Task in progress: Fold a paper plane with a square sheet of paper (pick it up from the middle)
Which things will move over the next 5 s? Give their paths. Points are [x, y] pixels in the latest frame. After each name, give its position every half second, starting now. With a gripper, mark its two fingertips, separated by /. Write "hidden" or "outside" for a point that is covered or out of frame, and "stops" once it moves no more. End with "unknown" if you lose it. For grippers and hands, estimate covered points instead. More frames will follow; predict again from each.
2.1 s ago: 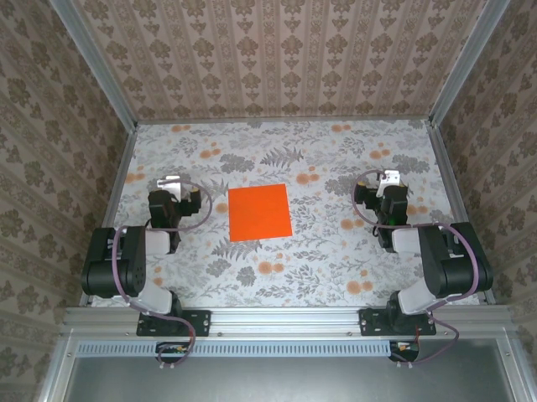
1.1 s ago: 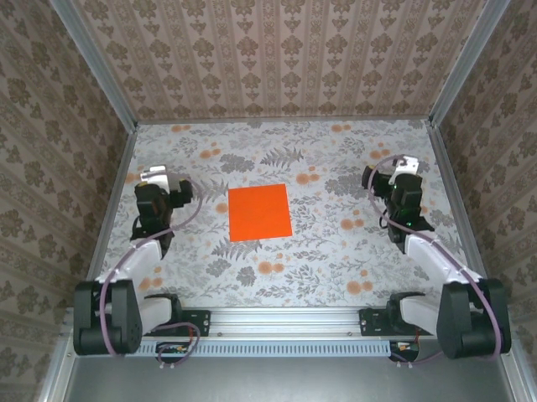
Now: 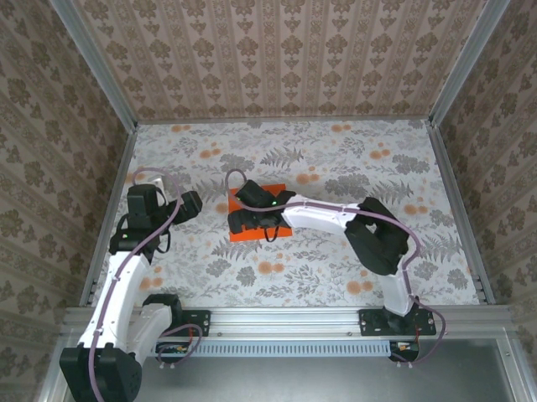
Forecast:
orange paper sheet: [259, 212] [260, 213] [297, 234] [297, 234] [297, 233] [297, 233] [297, 232] [298, 232] [301, 229] [268, 224] [272, 227]
robot's left gripper: [167, 208]/[194, 198] [170, 211]/[197, 200] [176, 212]/[202, 202] [208, 214]/[234, 208] [212, 212]/[237, 205] [212, 213]/[237, 206] [211, 214]/[237, 207] [211, 217]/[236, 210] [217, 220]/[240, 211] [235, 220]/[251, 211] [251, 227]/[264, 220]
robot's right gripper: [237, 223]/[264, 216] [241, 232]/[268, 225] [279, 255]/[305, 245] [282, 229]/[310, 223] [284, 235]/[312, 230] [287, 235]/[310, 231] [286, 234]/[312, 230] [282, 229]/[309, 224] [289, 226]/[304, 225] [267, 216]/[274, 218] [275, 221]/[286, 226]

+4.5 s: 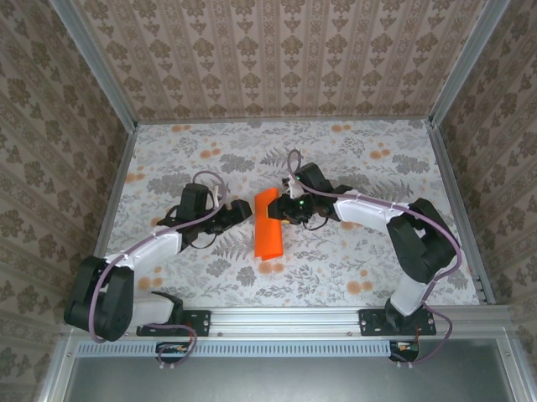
orange paper sheet: [268, 224] [272, 227] [275, 231] [280, 232] [287, 232] [292, 233] [296, 235] stops
robot's left gripper: [235, 221]/[251, 211] [251, 227]/[263, 219] [261, 231]/[269, 226] [268, 228]/[269, 228] [274, 228]/[274, 228] [281, 227]/[282, 227] [277, 228]/[283, 225] [251, 215]/[269, 207] [246, 215]/[267, 207] [265, 220]/[284, 216] [278, 225]/[286, 223]
robot's right gripper: [267, 216]/[274, 218] [275, 221]/[286, 226] [278, 223]/[289, 228] [280, 223]/[290, 228] [290, 226]/[306, 233] [294, 228]/[311, 235] [300, 233]/[311, 237] stops

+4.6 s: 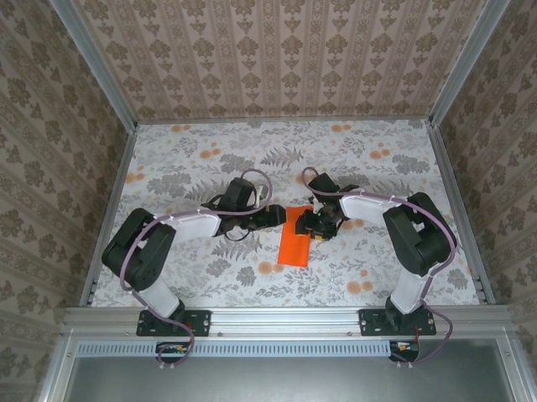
robot's left gripper: [269, 222]/[285, 218] [281, 225]/[288, 223] [287, 227]/[289, 226] [289, 229]/[291, 228] [290, 228]/[291, 228] [289, 234]/[289, 234] stops
robot's right gripper: [300, 237]/[313, 240] [299, 237]/[313, 240] [299, 237]/[313, 240] [300, 237]/[313, 240] [300, 237]/[313, 241] [300, 237]/[313, 240] [306, 233]/[321, 235] [297, 235]/[297, 236] [303, 237]/[304, 237] [312, 234]/[312, 234] [306, 232]/[307, 232]

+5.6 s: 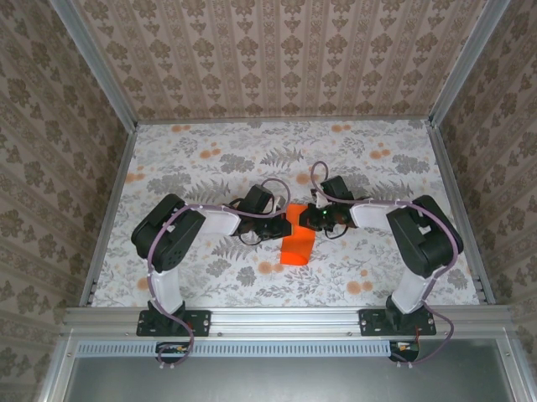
orange paper sheet: [299, 234] [299, 234] [299, 235] [299, 235] [299, 235] [299, 235] [299, 235] [297, 236] [289, 238] [281, 240] [279, 239]
robot's left gripper: [289, 235]/[289, 235] [289, 235]/[289, 235] [289, 235]/[289, 235] [289, 235]/[289, 235] [289, 235]/[289, 235] [289, 235]/[289, 235] [289, 235]/[289, 235] [289, 235]/[289, 235] [274, 237]/[274, 237] [275, 238]/[275, 237] [288, 232]/[288, 232]
robot's right gripper: [299, 223]/[299, 224] [320, 205]/[321, 205] [304, 218]/[304, 218] [320, 207]/[320, 207] [305, 244]/[305, 244] [304, 245]/[305, 245] [306, 258]/[306, 258] [308, 262]/[308, 262] [306, 249]/[306, 249] [292, 249]/[292, 249] [290, 248]/[290, 248]

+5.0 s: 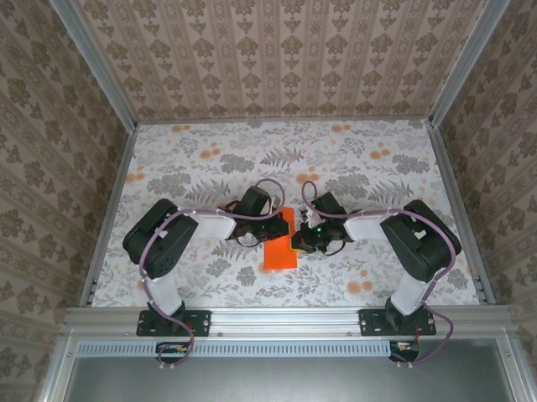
robot's left gripper: [288, 232]/[288, 232] [286, 234]/[286, 234] [286, 234]/[286, 234] [283, 242]/[283, 242] [283, 248]/[283, 248] [283, 248]/[283, 248] [279, 249]/[279, 249] [247, 235]/[259, 230] [246, 250]/[259, 244] [255, 257]/[265, 252] [255, 257]/[264, 253]
robot's right gripper: [290, 248]/[290, 248] [293, 255]/[293, 255] [301, 263]/[302, 263] [289, 232]/[289, 232] [286, 235]/[286, 235] [285, 219]/[285, 219] [287, 204]/[287, 204] [284, 224]/[291, 226] [282, 232]/[288, 233] [283, 231]/[288, 232] [280, 228]/[285, 230]

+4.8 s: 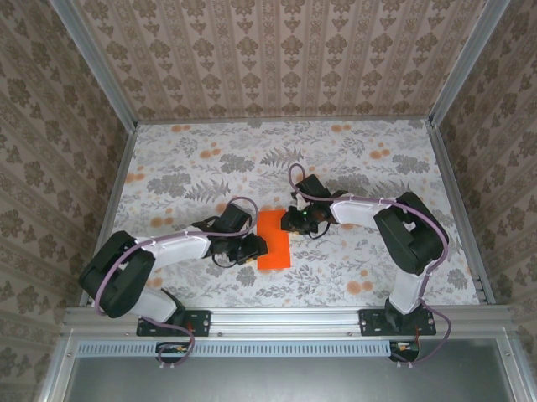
robot's left gripper: [255, 257]/[265, 253] [255, 257]/[264, 253] [255, 258]/[265, 253] [257, 258]/[267, 253] [253, 262]/[263, 258] [255, 263]/[263, 259] [261, 261]/[268, 258] [263, 254]/[270, 251] [273, 247]/[279, 243] stops

